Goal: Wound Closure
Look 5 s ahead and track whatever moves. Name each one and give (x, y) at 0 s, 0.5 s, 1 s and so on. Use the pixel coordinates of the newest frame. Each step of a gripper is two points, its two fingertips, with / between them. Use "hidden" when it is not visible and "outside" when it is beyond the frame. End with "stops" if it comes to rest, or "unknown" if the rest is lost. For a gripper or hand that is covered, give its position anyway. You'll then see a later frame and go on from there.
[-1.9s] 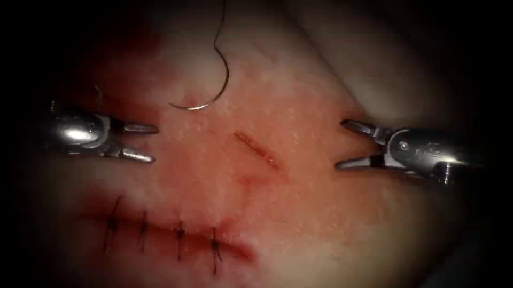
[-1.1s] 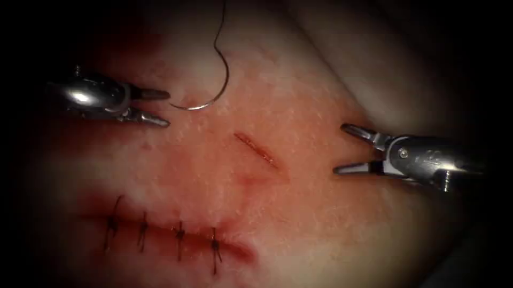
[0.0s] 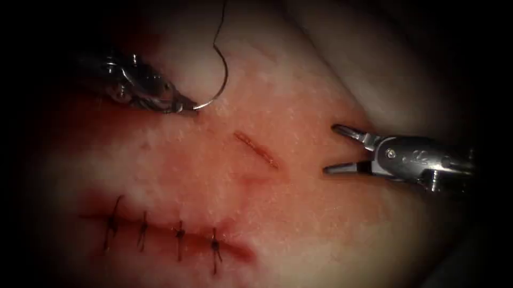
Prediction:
curved suture needle: (210, 86) (204, 102) (214, 117) (220, 132) (227, 144) (236, 147) (237, 157) (226, 154) (218, 148) (211, 151) (203, 153)
dark suture thread: (221, 21) (232, 26) (292, 35) (330, 45) (345, 54) (353, 66) (347, 76) (348, 122) (348, 170) (343, 182) (338, 194)
left gripper: (198, 106)/(197, 114) (184, 122)/(183, 129) (190, 136)/(188, 144) (192, 150)/(190, 158) (198, 160)/(196, 170) (199, 154)/(196, 166) (196, 130)/(193, 166) (210, 125)/(206, 159) (212, 126)/(208, 156) (209, 135)/(205, 155) (206, 145)/(203, 154)
right gripper: (332, 126)/(324, 170) (331, 118)/(313, 158) (300, 114)/(281, 144) (271, 113)/(250, 139) (251, 114)/(231, 138) (240, 127)/(235, 135) (241, 138)/(238, 148) (233, 140)/(231, 154) (226, 142)/(226, 156) (217, 144)/(218, 158) (207, 145)/(211, 161)

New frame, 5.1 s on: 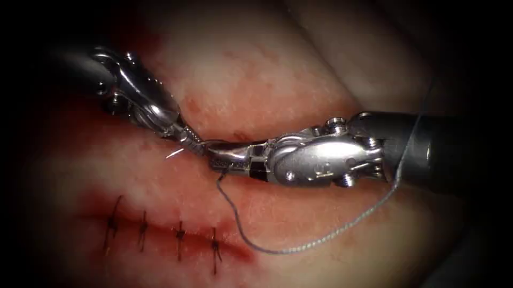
curved suture needle: (202, 154) (209, 147) (224, 134) (222, 118) (226, 121) (230, 129) (235, 138) (239, 142) (248, 144) (260, 139) (274, 128)
dark suture thread: (337, 196) (344, 184) (358, 167) (354, 116) (351, 94) (354, 98) (361, 110) (365, 113) (361, 107) (356, 110) (358, 111)
left gripper: (205, 146)/(202, 154) (207, 144)/(204, 151) (211, 137)/(208, 142) (212, 129)/(210, 133) (220, 134)/(219, 138) (226, 142)/(224, 146) (231, 151)/(229, 155) (235, 157)/(232, 160) (242, 131)/(240, 144) (241, 124)/(238, 148) (242, 138)/(240, 160)
right gripper: (205, 146)/(209, 162) (218, 134)/(218, 159) (252, 107)/(243, 155) (265, 98)/(244, 149) (278, 94)/(249, 137) (275, 90)/(244, 132) (273, 91)/(240, 133) (263, 104)/(252, 116) (267, 104)/(257, 116) (271, 98)/(263, 110) (282, 88)/(274, 99)

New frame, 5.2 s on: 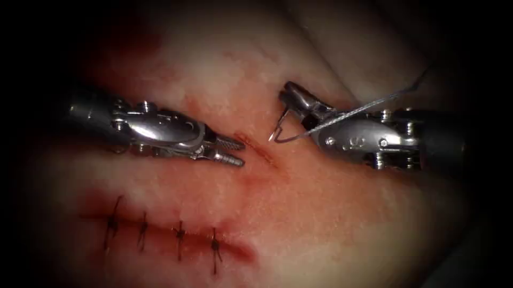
curved suture needle: (280, 124) (274, 128) (268, 133) (262, 137) (253, 141) (249, 149) (250, 156) (268, 141) (285, 126) stops
dark suture thread: (361, 108) (355, 118) (349, 128) (342, 138) (329, 145) (325, 148) (330, 147) (348, 135) (365, 122) (363, 105) (362, 87)
left gripper: (244, 146)/(244, 164) (246, 149)/(245, 165) (247, 151)/(247, 167) (248, 153)/(248, 168) (248, 154)/(248, 169) (248, 155)/(247, 169) (248, 156)/(246, 169) stops
right gripper: (288, 83)/(281, 94) (284, 86)/(278, 97) (281, 88)/(275, 100) (276, 92)/(270, 104) (266, 99)/(261, 110) (260, 109)/(255, 120) (259, 119)/(253, 129) (275, 108)/(269, 117) (292, 96)/(285, 106) (289, 98)/(282, 108) (286, 101)/(279, 110)

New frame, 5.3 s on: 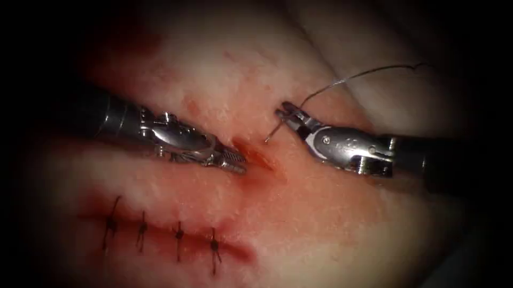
curved suture needle: (283, 123) (273, 134) (256, 150) (251, 153) (257, 150) (261, 149) (264, 150) (263, 150) (262, 150) (252, 152) (240, 155)
dark suture thread: (361, 77) (343, 63) (323, 56) (318, 56) (322, 54) (324, 54) (325, 54) (325, 57) (325, 59) (329, 67) (334, 77)
left gripper: (245, 159)/(244, 171) (239, 158)/(238, 171) (239, 160)/(238, 172) (229, 158)/(227, 172) (229, 154)/(221, 170) (240, 156)/(229, 175) (253, 161)/(240, 182) (256, 159)/(244, 181) (258, 157)/(248, 179) (250, 160)/(241, 177) (239, 163)/(232, 176)
right gripper: (285, 102)/(277, 111) (283, 105)/(276, 114) (262, 120)/(257, 128) (260, 123)/(247, 144) (275, 120)/(259, 145) (279, 120)/(263, 144) (279, 120)/(264, 144) (276, 120)/(260, 144) (272, 121)/(257, 145) stops

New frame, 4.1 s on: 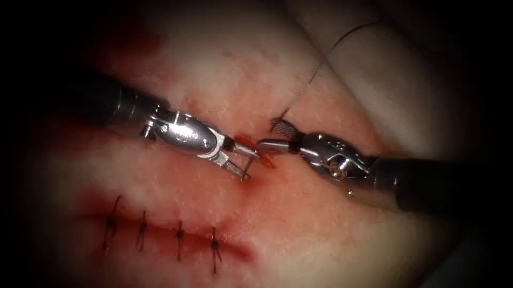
curved suture needle: (261, 150) (249, 153) (237, 156) (229, 139) (233, 108) (239, 90) (248, 123) (254, 136) (259, 142) (262, 145) (279, 142)
dark suture thread: (325, 60) (330, 69) (335, 78) (334, 86) (321, 93) (319, 90) (329, 90) (332, 92) stops
left gripper: (259, 157)/(248, 178) (248, 160)/(239, 177) (237, 164)/(230, 176) (231, 153)/(226, 163) (236, 134)/(232, 145) (239, 123)/(236, 135) (247, 159)/(243, 169) (252, 174)/(247, 183) (257, 176)/(250, 190) (260, 163)/(249, 193) (252, 164)/(236, 199)
right gripper: (272, 121)/(256, 145) (272, 121)/(256, 145) (272, 121)/(256, 146) (275, 123)/(259, 148) (287, 128)/(272, 153) (301, 126)/(286, 149) (282, 120)/(269, 137) (263, 121)/(251, 136) (257, 121)/(247, 133) (254, 123)/(249, 131) (273, 117)/(269, 124)

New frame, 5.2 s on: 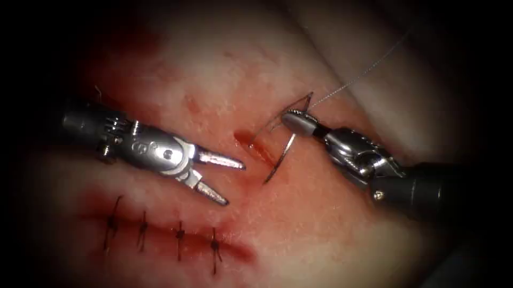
curved suture needle: (290, 140) (286, 153) (286, 152) (281, 152) (281, 148) (277, 136) (270, 132) (263, 130) (258, 128) (259, 129) (244, 131)
dark suture thread: (333, 92) (329, 94) (329, 94) (319, 92) (316, 91) (313, 85) (308, 84) (302, 84) (300, 87) (317, 99) (303, 92)
left gripper: (244, 167)/(228, 203) (235, 140)/(232, 145) (248, 149)/(244, 154) (254, 153)/(251, 158) (256, 154)/(252, 159) (246, 161)/(241, 166) (238, 166)/(233, 174) (231, 171)/(227, 182) (226, 176)/(222, 189) (228, 180)/(224, 192) (228, 181)/(224, 194)
right gripper: (286, 113)/(282, 119) (286, 114)/(281, 122) (287, 113)/(281, 121) (283, 110)/(277, 119) (282, 106)/(276, 116) (281, 92)/(274, 102) (272, 90)/(265, 100) (262, 92)/(256, 102) (255, 93)/(248, 103) (257, 91)/(251, 102) (242, 98)/(236, 108)

